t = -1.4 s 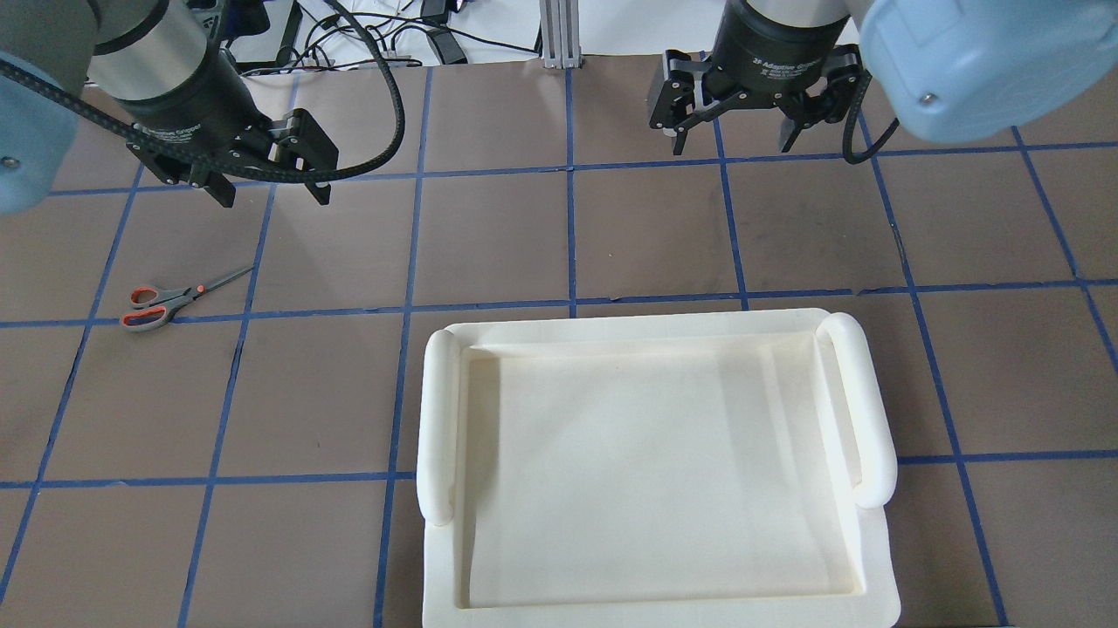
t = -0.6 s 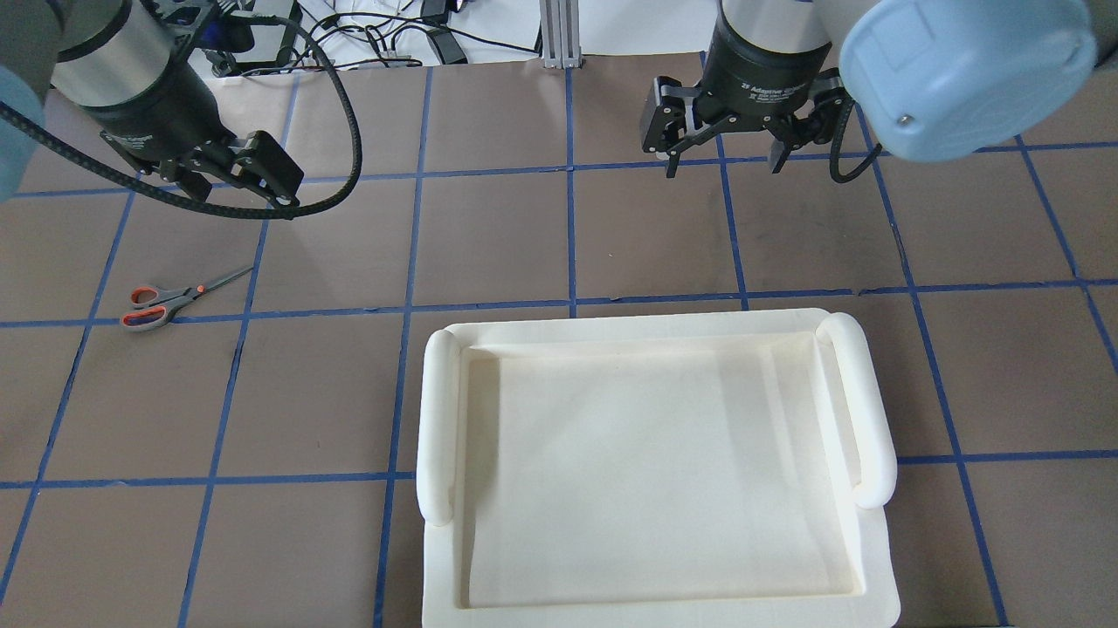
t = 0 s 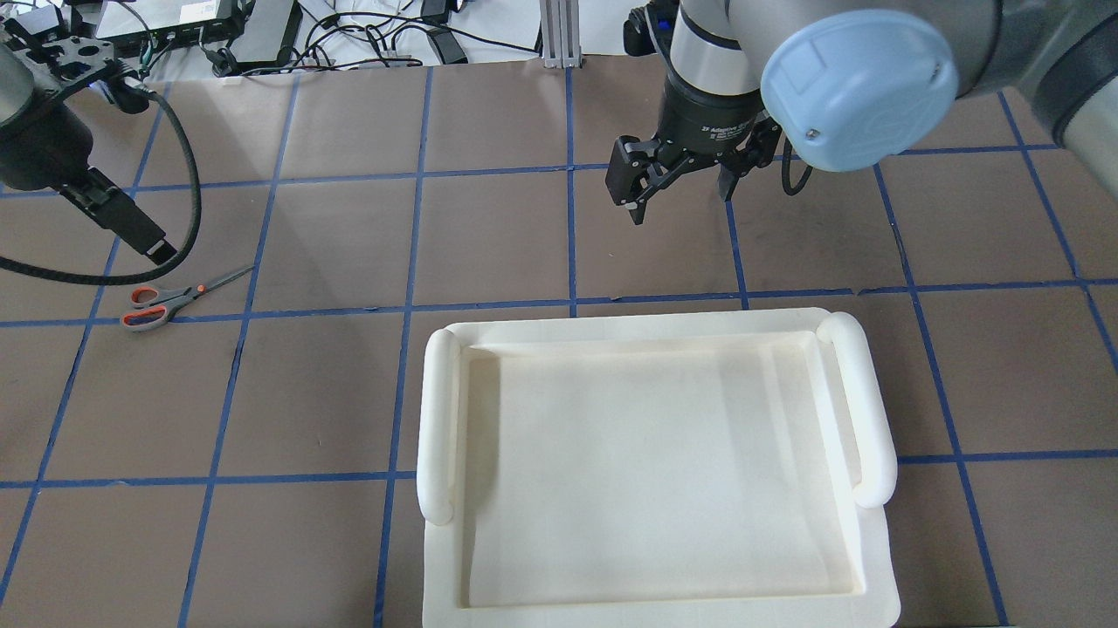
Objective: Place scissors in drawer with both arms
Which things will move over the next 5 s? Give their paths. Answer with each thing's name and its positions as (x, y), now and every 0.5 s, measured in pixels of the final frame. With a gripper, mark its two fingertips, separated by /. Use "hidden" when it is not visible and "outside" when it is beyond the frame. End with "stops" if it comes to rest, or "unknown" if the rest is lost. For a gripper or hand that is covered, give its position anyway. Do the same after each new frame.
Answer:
orange-handled scissors: (178, 300) (178, 300) (178, 300) (178, 300) (178, 300) (178, 300) (178, 300) (178, 300) (176, 295) (173, 286) (175, 264)
robot's left gripper: (117, 222)/(168, 261) (69, 273)/(84, 324) (102, 275)/(114, 322) (124, 272)/(137, 318) (145, 272)/(158, 317) (157, 275)/(170, 319) (166, 277)/(177, 321) (172, 281)/(182, 322) (179, 288)/(184, 312) (179, 281)/(183, 297) (175, 266)/(178, 283)
robot's right gripper: (638, 217)/(717, 196) (617, 274)/(664, 233) (637, 298)/(642, 246) (623, 319)/(616, 269) (618, 331)/(611, 282) (620, 339)/(615, 291) (629, 354)/(624, 306) (629, 358)/(624, 313) (629, 355)/(623, 314) (628, 340)/(625, 317) (622, 308)/(620, 292)

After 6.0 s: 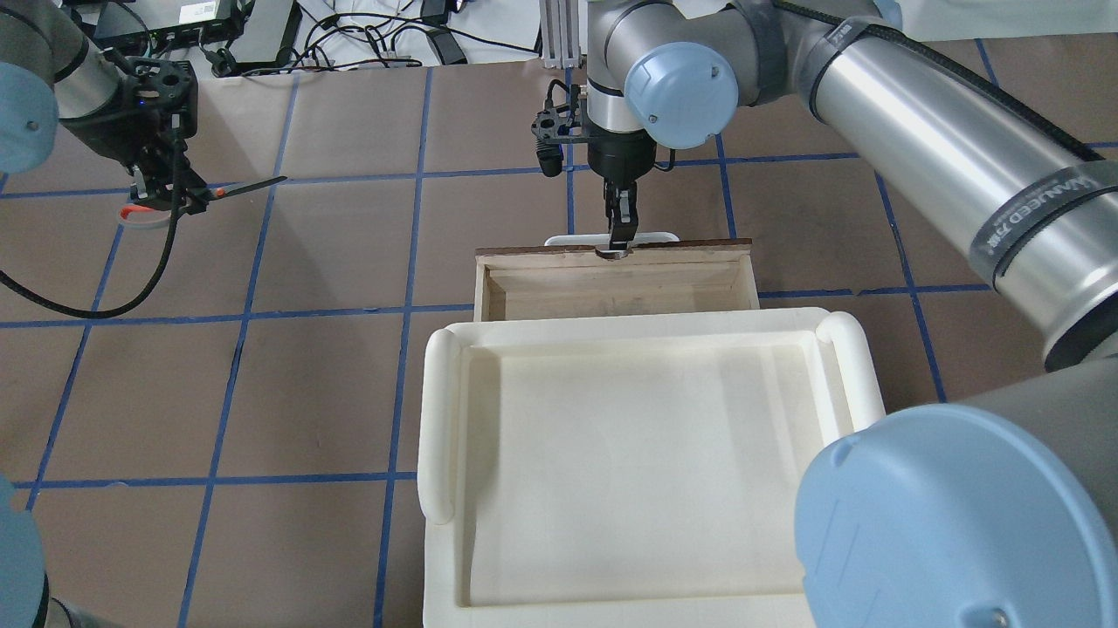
orange-handled scissors: (192, 197) (219, 186) (234, 183) (249, 180) (266, 184) (317, 194) (386, 198) (452, 207) (504, 226) (538, 249) (560, 271)
wooden drawer with white handle: (617, 309) (615, 292) (612, 286) stops
robot's left gripper: (202, 194)/(202, 213) (231, 179)/(229, 200) (222, 175)/(219, 199) (257, 173)/(254, 198) (274, 177)/(270, 202) (319, 185)/(315, 209) (395, 193)/(395, 216) (464, 196)/(468, 219) (503, 219)/(510, 241) (533, 240)/(541, 261) (562, 266)/(570, 287)
robot's right gripper: (619, 249)/(617, 236) (615, 232)/(613, 220) (611, 222)/(610, 210) (610, 218)/(608, 206) (619, 195)/(626, 159) (649, 146)/(699, 98) (692, 157)/(777, 125) (698, 152)/(794, 135) stops

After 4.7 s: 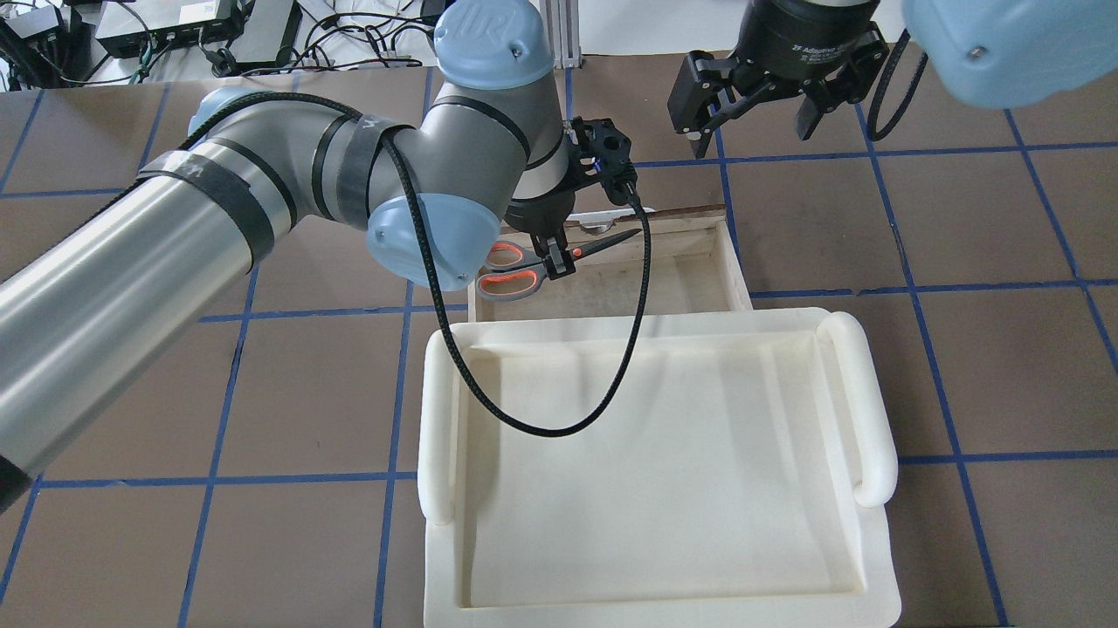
orange-handled scissors: (552, 260) (568, 282) (583, 304) stops
robot's left gripper: (551, 255)/(559, 276) (568, 283)/(576, 304) (578, 301)/(585, 323) (578, 302)/(587, 325) (564, 270)/(585, 323) (502, 216)/(531, 277) (383, 198)/(413, 263) (229, 199)/(260, 263) (169, 202)/(226, 248) (228, 213)/(307, 236) (231, 223)/(325, 232)

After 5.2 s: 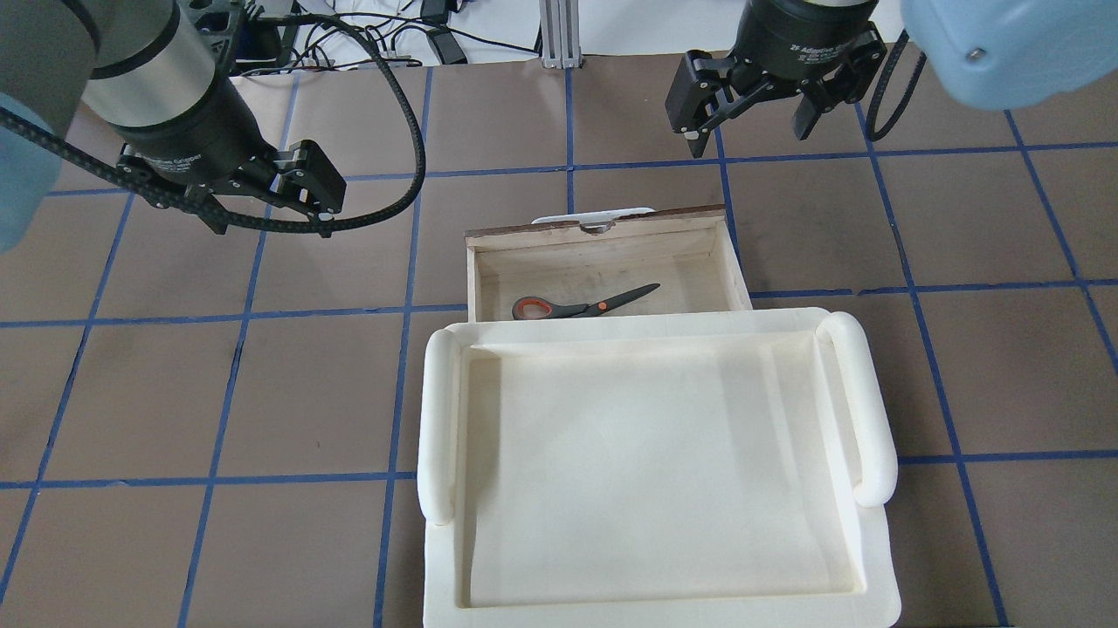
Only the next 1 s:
robot's left gripper: (233, 228)/(328, 231) (254, 234)/(349, 220) (253, 231)/(347, 216)

